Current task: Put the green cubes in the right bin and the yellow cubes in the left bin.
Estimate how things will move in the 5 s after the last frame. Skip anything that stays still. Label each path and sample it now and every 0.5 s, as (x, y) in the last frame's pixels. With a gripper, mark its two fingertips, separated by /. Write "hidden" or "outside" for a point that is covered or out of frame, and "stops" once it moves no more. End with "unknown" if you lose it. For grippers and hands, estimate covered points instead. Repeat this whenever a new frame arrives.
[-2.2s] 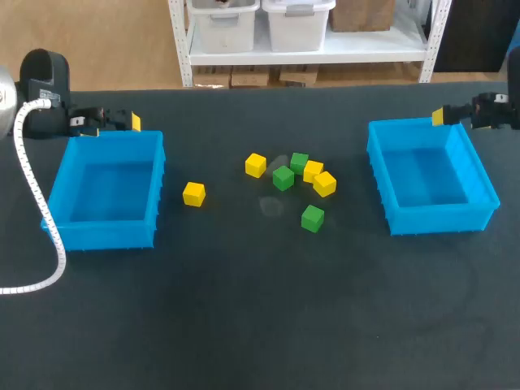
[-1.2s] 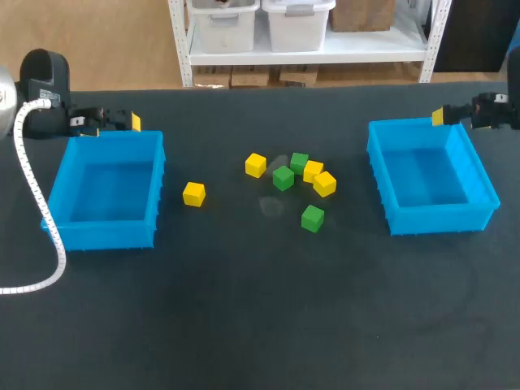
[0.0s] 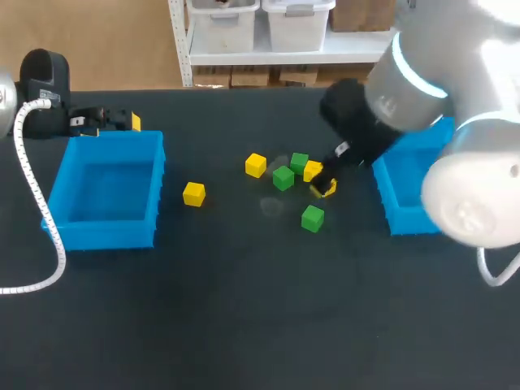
green cube: (313, 219) (313, 219) (313, 219) (318, 213) (348, 160) (398, 136) (413, 157) (422, 160) hidden hidden hidden
robot's right gripper: (319, 189)/(353, 162) (307, 221)/(337, 193) (301, 231)/(331, 203) (312, 219)/(323, 208) (334, 164)/(348, 155) (393, 130)/(409, 125) (410, 151)/(427, 147) (370, 128)/(414, 109) (321, 146)/(356, 116) (284, 165)/(320, 139) (267, 181)/(303, 158)

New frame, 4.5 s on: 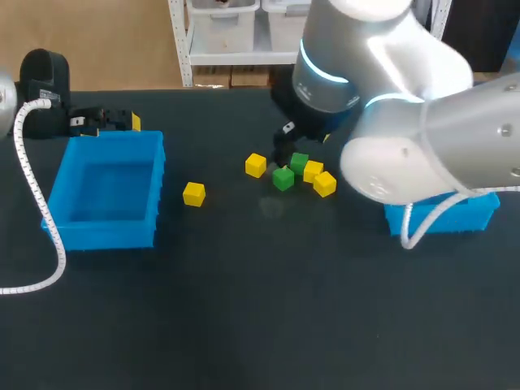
green cube: (283, 178) (283, 178) (283, 178) (283, 178) (286, 174) (306, 151) (358, 121) (415, 136) (388, 167) stops
robot's right gripper: (284, 165)/(320, 139) (267, 181)/(303, 158) (262, 188)/(299, 167) (261, 191)/(297, 170) (273, 184)/(288, 175) (290, 153)/(303, 146) (350, 123)/(366, 118) (407, 138)/(424, 135) (382, 132)/(416, 117) (329, 135)/(361, 104) (302, 157)/(327, 126)

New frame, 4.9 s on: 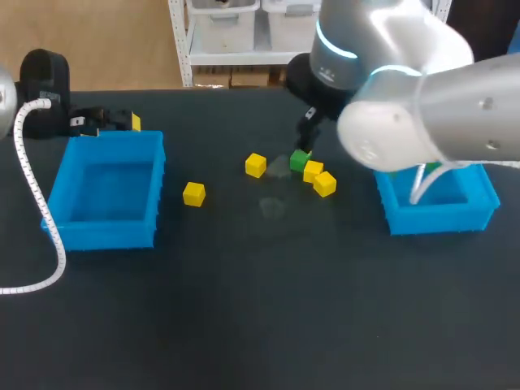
green cube: (300, 160) (300, 160) (300, 160) hidden (349, 108) (414, 110) (416, 136) (408, 163) stops
robot's left gripper: (96, 131)/(135, 127) (96, 131)/(135, 127) (96, 131)/(135, 127) (96, 131)/(135, 127) (96, 131)/(135, 127) (96, 131)/(135, 127) (96, 131)/(135, 127) (96, 131)/(135, 127) (96, 131)/(135, 127) (131, 127)/(167, 139) (176, 122)/(204, 150)
robot's right gripper: (307, 152)/(332, 120) (292, 170)/(316, 141) (291, 175)/(315, 151) (298, 150)/(308, 141) (337, 106)/(350, 98) (404, 106)/(421, 103) (416, 130)/(432, 129) (406, 129)/(441, 126) (401, 129)/(447, 126) stops

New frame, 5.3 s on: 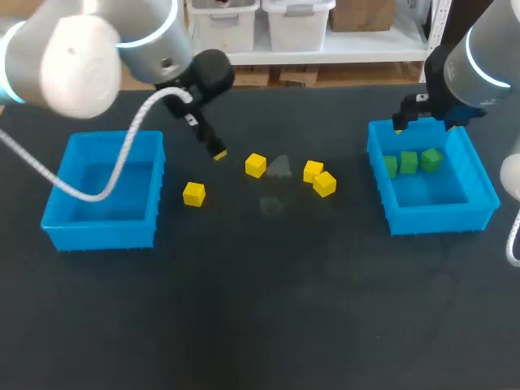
yellow cube: (256, 165) (256, 165) (256, 165) (256, 165) (257, 164) (228, 133) (167, 127) (115, 134) (128, 160) (140, 187) (140, 187)
robot's left gripper: (197, 123)/(218, 155) (220, 131)/(250, 155) (231, 149)/(264, 171) (230, 152)/(264, 172) (253, 163)/(266, 167) (226, 133)/(239, 137) (152, 102)/(167, 106) (97, 135)/(114, 137) (106, 161)/(133, 165) (147, 139)/(189, 148) (171, 154)/(212, 169)

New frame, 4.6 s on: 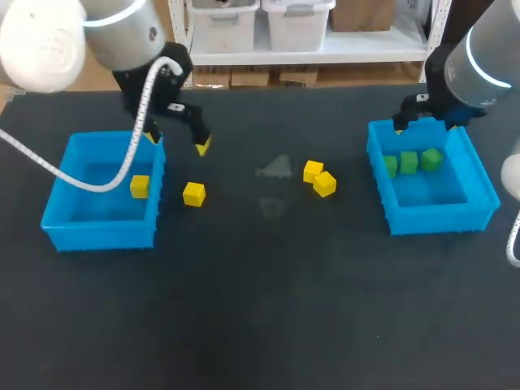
yellow cube: (194, 194) (194, 194) (194, 194) (194, 194) (194, 194) (198, 193) (196, 162) (141, 110) (93, 155) (97, 193) (95, 192)
robot's left gripper: (157, 141)/(199, 151) (175, 155)/(215, 170) (179, 169)/(220, 184) (177, 181)/(217, 198) (174, 188)/(214, 204) (183, 192)/(213, 204) (208, 158)/(222, 163) (132, 105)/(148, 109) (86, 152)/(102, 155) (90, 143)/(124, 151) (170, 94)/(203, 118)

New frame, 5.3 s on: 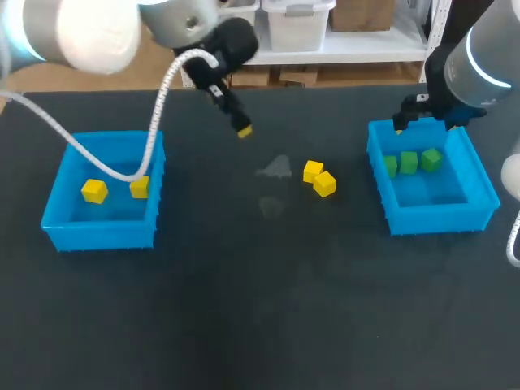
yellow cube: (313, 171) (313, 171) (313, 171) (313, 171) (313, 171) (313, 170) (309, 157) (278, 123) (204, 106) (125, 128) (115, 168)
robot's left gripper: (221, 103)/(243, 133) (275, 115)/(279, 149) (292, 138)/(286, 173) (302, 156)/(292, 191) (309, 147)/(299, 182) (318, 151)/(306, 185) (307, 160)/(304, 172) (274, 118)/(275, 131) (193, 93)/(200, 105) (102, 132)/(113, 143) (103, 125)/(124, 153)

